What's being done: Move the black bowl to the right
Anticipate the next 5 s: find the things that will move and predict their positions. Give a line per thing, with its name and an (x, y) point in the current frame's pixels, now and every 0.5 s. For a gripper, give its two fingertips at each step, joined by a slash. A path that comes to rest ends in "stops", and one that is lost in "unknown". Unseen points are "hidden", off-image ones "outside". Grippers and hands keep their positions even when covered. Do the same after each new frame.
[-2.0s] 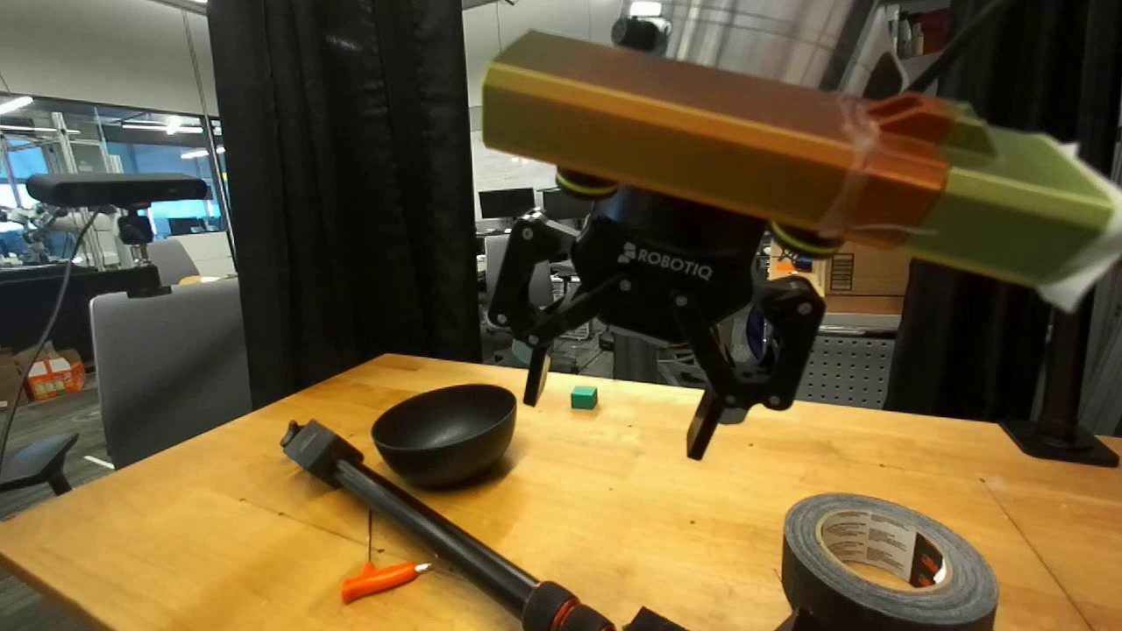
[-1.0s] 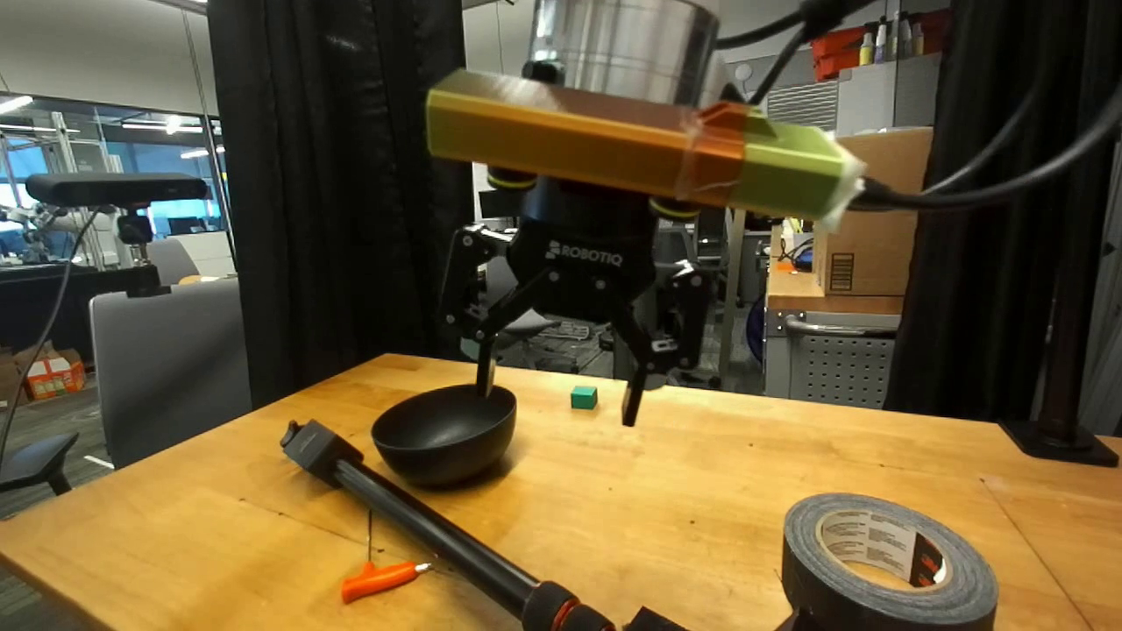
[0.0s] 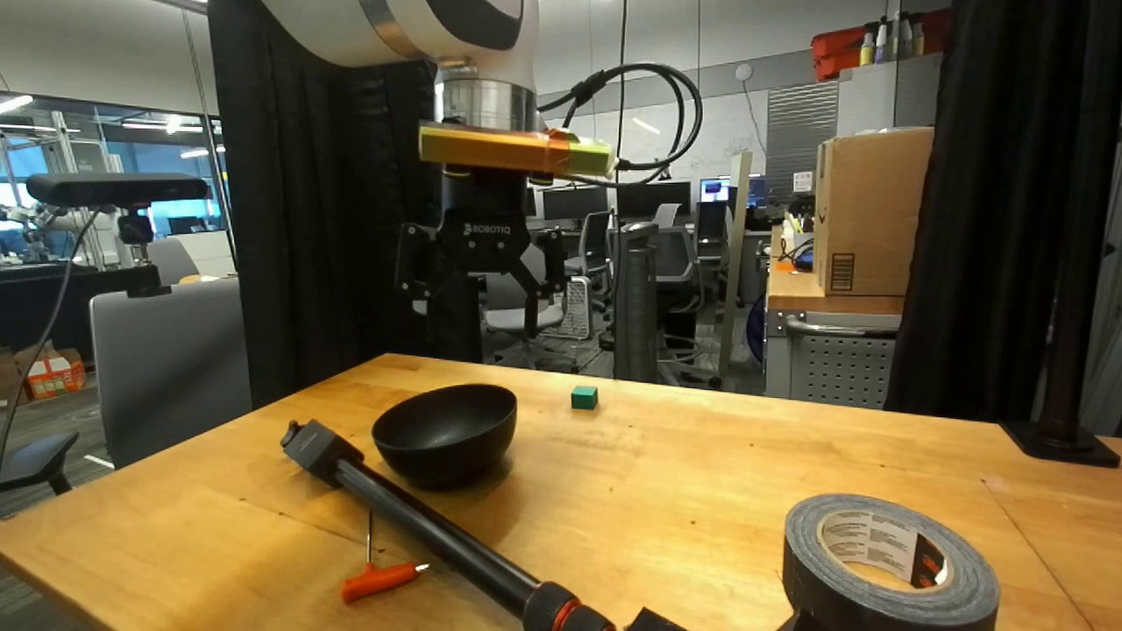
black bowl: (445, 435) (445, 435) (445, 435) (445, 435) (445, 435) (451, 437) (456, 438) (452, 436) (448, 435) (464, 439) (493, 446)
gripper: (528, 337)/(437, 341) (536, 326)/(455, 330) (515, 328)/(438, 332) (518, 339)/(442, 342) (540, 398)/(462, 401) (532, 445)/(455, 451) (528, 452)/(451, 460) (534, 444)/(458, 452) (528, 429)/(482, 435) (517, 426)/(509, 427) (524, 427)/(520, 428)

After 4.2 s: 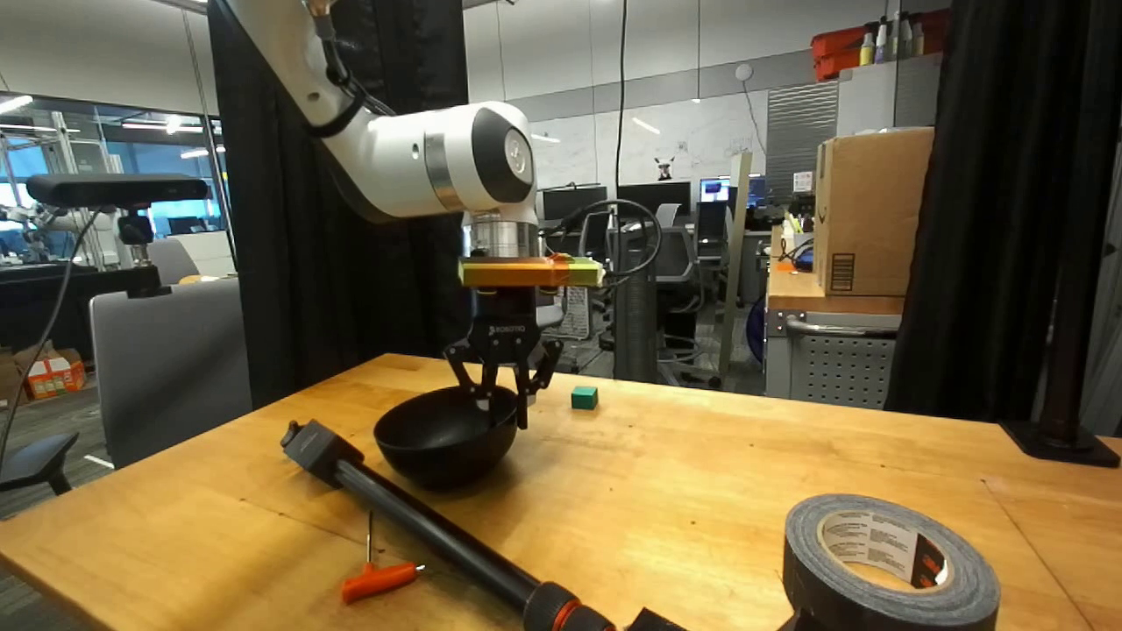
black bowl: (447, 435) (476, 442) (504, 449) (535, 455) (601, 448) (673, 472) (704, 476) stops
black tripod pole: (452, 540) (440, 542) (427, 543) (415, 545) stops
gripper: (522, 427)/(493, 430) (517, 427)/(513, 427) (541, 430)/(537, 430) (616, 427)/(612, 427) (681, 416)/(677, 417) (760, 445)/(756, 445) (801, 461)/(797, 461) (821, 464)/(790, 467) stops

